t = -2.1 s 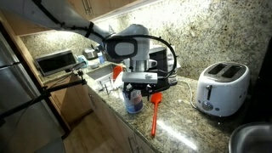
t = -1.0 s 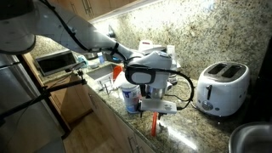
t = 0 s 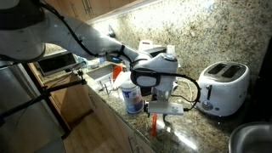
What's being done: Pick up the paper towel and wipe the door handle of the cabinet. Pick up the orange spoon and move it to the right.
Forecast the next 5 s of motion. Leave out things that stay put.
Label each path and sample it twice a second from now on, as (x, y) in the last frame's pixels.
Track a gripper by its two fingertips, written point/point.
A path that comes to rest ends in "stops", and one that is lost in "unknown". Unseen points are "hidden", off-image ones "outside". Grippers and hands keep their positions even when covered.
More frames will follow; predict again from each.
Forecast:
orange spoon: (155, 113) (155, 113) (155, 113) (155, 113) (158, 108) (161, 102) (165, 98) (165, 101) (165, 104) (164, 110) (162, 117)
gripper: (163, 118)/(149, 117) (161, 119)/(145, 118) (161, 119)/(146, 119) (157, 119)/(151, 119) (155, 119)/(152, 119) (159, 110)/(156, 109) (164, 109)/(160, 108) (164, 112)/(160, 111) (164, 112)/(160, 111) (163, 115)/(159, 114) (161, 122)/(157, 121)

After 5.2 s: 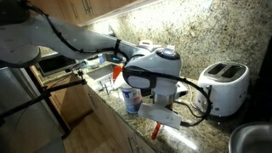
orange spoon: (162, 119) (162, 122) (163, 125) (164, 127) stops
gripper: (162, 123)/(158, 122) (165, 130)/(161, 128) (164, 131)/(159, 129) (173, 121)/(157, 117) (168, 123)/(149, 118) (164, 124)/(146, 121) (169, 123)/(151, 122) (168, 125)/(151, 125) (168, 125)/(151, 125) (167, 125)/(158, 126) (166, 125)/(164, 125)

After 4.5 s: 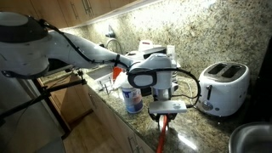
orange spoon: (164, 127) (165, 127) (170, 111) (172, 96) (174, 96) (186, 95) (206, 105) (225, 116) (231, 126) (245, 148) (238, 144)
gripper: (167, 125)/(159, 126) (167, 125)/(164, 125) (172, 110)/(169, 110) (175, 96)/(172, 96) (176, 97)/(172, 97) (188, 97)/(184, 96) (205, 115)/(201, 113) (216, 126)/(212, 122) (222, 132)/(218, 128) outside outside

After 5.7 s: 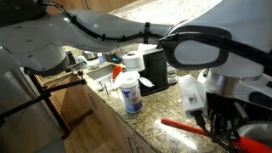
orange spoon: (227, 138) (227, 143) (227, 148) (227, 150) (228, 141) (230, 134) (227, 141) (208, 151) (217, 150) (226, 142) (229, 135)
gripper: (217, 142)/(215, 137) (238, 148)/(235, 143) outside outside (224, 147)/(221, 142) (228, 137)/(226, 132) (229, 149)/(228, 144) outside outside (227, 149)/(224, 144) (225, 139)/(223, 134)

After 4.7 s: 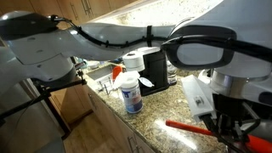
orange spoon: (227, 136) (229, 135) (220, 147) (224, 144) (225, 146) (215, 144) (197, 139) stops
gripper: (222, 141)/(220, 137) (228, 140)/(227, 135) outside/(224, 150) outside/(225, 150) (219, 147)/(217, 141) outside/(214, 132) outside/(219, 132) outside/(232, 127) (225, 122)/(202, 109) (184, 93)/(170, 92) (179, 98)/(160, 93)

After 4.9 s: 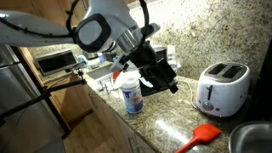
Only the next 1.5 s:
gripper: (176, 91)/(160, 90) (178, 131)/(153, 114) (145, 138)/(128, 124) (131, 111)/(120, 106)

